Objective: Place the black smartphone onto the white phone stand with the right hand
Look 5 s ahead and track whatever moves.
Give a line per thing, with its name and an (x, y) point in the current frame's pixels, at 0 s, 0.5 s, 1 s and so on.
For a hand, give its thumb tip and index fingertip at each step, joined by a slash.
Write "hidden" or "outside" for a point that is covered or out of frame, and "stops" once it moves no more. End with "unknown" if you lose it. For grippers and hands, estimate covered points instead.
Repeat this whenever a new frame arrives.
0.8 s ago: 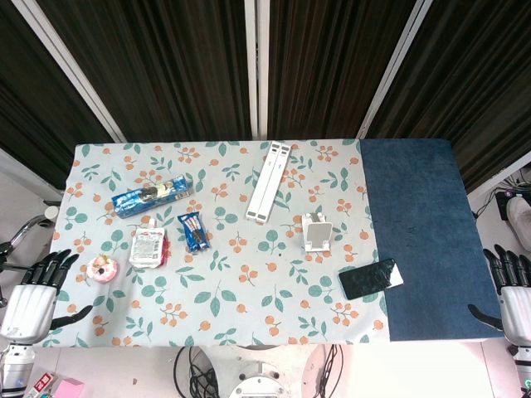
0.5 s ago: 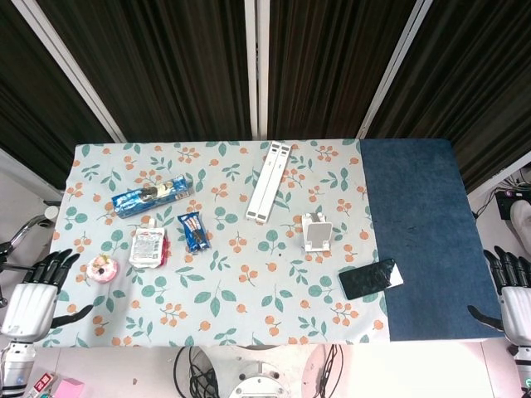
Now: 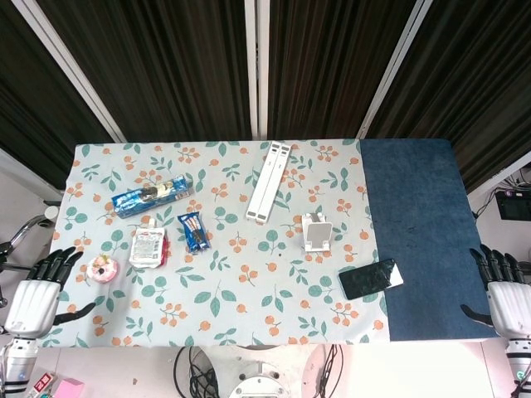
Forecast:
black smartphone: (371, 279) (371, 279) (371, 279) (371, 279) (371, 279) (369, 277) (364, 276) (364, 272) (372, 249) (373, 229) (360, 222)
right robot hand: (461, 305)/(470, 249) (437, 294)/(427, 240) (409, 292)/(394, 242) (385, 290)/(367, 246) (381, 291)/(365, 256) (379, 288)/(365, 258) (376, 286)/(362, 257) (375, 282)/(363, 254) (385, 259)/(372, 232) (387, 234)/(360, 230) (376, 222)/(337, 240)

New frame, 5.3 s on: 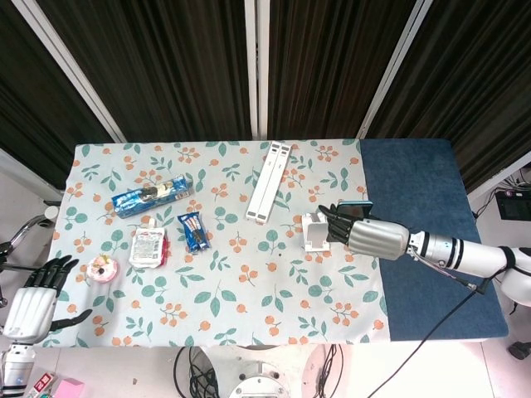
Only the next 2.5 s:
black smartphone: (348, 221) (335, 221) (330, 224) (328, 226) stops
right robot hand: (365, 221)/(328, 239) (352, 220)/(317, 234) (347, 223)/(312, 238) (344, 226)/(309, 241) (342, 227)/(308, 243) (342, 227)/(295, 234)

